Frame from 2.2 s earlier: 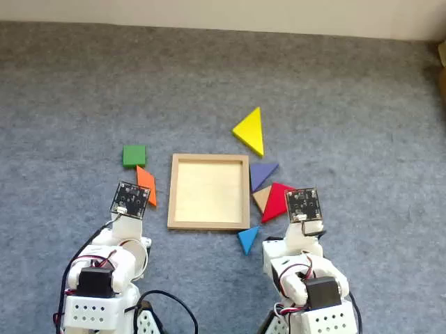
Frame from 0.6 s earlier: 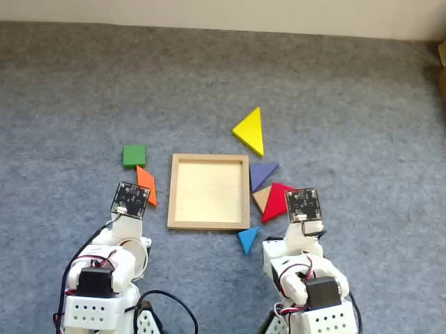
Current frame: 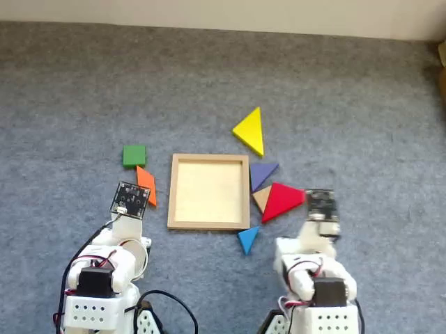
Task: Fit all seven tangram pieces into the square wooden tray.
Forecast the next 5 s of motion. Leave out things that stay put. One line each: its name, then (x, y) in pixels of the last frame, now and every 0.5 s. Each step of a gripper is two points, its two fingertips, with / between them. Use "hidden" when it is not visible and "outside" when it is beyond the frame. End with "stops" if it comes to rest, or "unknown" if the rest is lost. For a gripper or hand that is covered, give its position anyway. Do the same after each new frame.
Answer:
right gripper: (295, 244)/(302, 244) (330, 220)/(337, 223) (332, 222)/(339, 225) (318, 213)/(323, 217) (289, 208)/(295, 213) (278, 200)/(285, 205) (273, 190)/(289, 202) (273, 188)/(295, 206) stops

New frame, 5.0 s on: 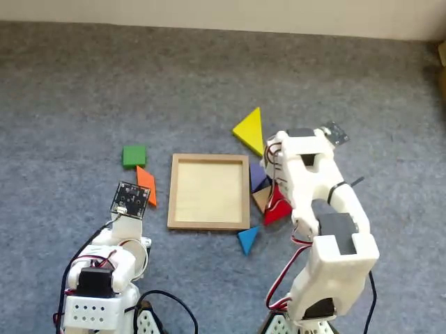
red large triangle: (284, 202) (280, 203) (277, 206) (277, 214) (277, 214) (290, 221) (303, 229) stops
right gripper: (275, 189)/(295, 208) (283, 191)/(297, 207) (291, 193)/(300, 205) (298, 195)/(305, 201) (277, 196)/(287, 197) (288, 209)/(297, 209) (299, 221)/(307, 221) (309, 209)/(317, 210) (305, 210)/(320, 218) (297, 214)/(318, 227) (290, 219)/(316, 234)

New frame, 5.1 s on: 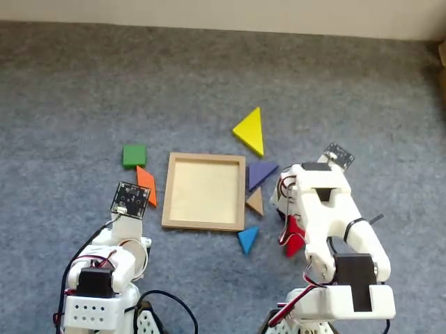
red large triangle: (303, 229) (303, 228) (303, 228) (303, 228) (302, 225) (301, 221) (305, 217) (305, 217) (305, 217) (307, 219) (308, 220)
right gripper: (289, 220)/(315, 235) (289, 216)/(316, 232) (289, 219)/(314, 235) (289, 219)/(314, 235) (288, 216)/(314, 231) (287, 212)/(313, 226) (286, 205)/(315, 217) (287, 208)/(316, 220) (288, 211)/(317, 222) (291, 213)/(317, 224) (291, 215)/(316, 225)

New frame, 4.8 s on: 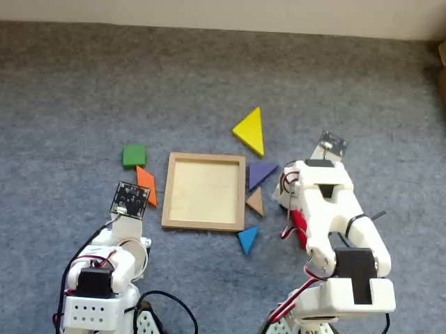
red large triangle: (308, 220) (308, 220) (307, 208) (286, 204) (256, 200) (236, 196) (232, 194) stops
right gripper: (291, 215)/(316, 225) (291, 215)/(316, 225) (292, 203)/(316, 213) (271, 200)/(295, 208) (241, 200)/(266, 201) (221, 196)/(247, 195) (218, 196)/(243, 194) stops

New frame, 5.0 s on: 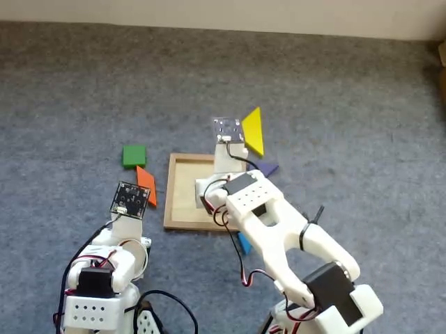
yellow large triangle: (252, 131) (252, 131) (252, 131) (252, 131) (252, 131) (252, 131) (252, 131) (252, 131) (252, 131) (252, 130) (261, 118)
right gripper: (215, 198)/(242, 196) (242, 181)/(268, 181) (268, 165)/(293, 165) (262, 156)/(287, 155) (247, 147)/(272, 146) (243, 146)/(267, 145) (244, 148)/(262, 147) (243, 152)/(255, 150) (243, 149)/(251, 148) (243, 141)/(250, 141) (261, 137)/(268, 136)

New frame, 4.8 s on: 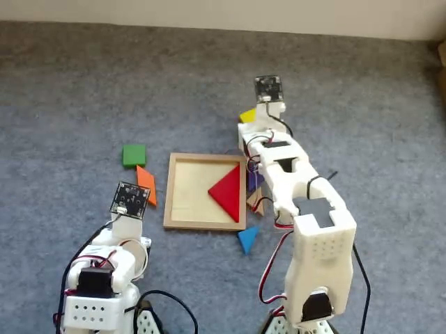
yellow large triangle: (260, 121) (263, 113) (263, 113) (263, 113) (263, 114) (263, 126) (263, 126) (263, 127) (265, 133) (274, 149) (276, 156)
right gripper: (259, 132)/(266, 131) (265, 143)/(272, 143) (268, 129)/(276, 128) (260, 111)/(276, 115) (265, 115)/(280, 114) (272, 141)/(288, 140) (264, 127)/(283, 128) (256, 114)/(277, 116) (259, 123)/(279, 123) (268, 145)/(286, 142) (277, 148)/(295, 145)

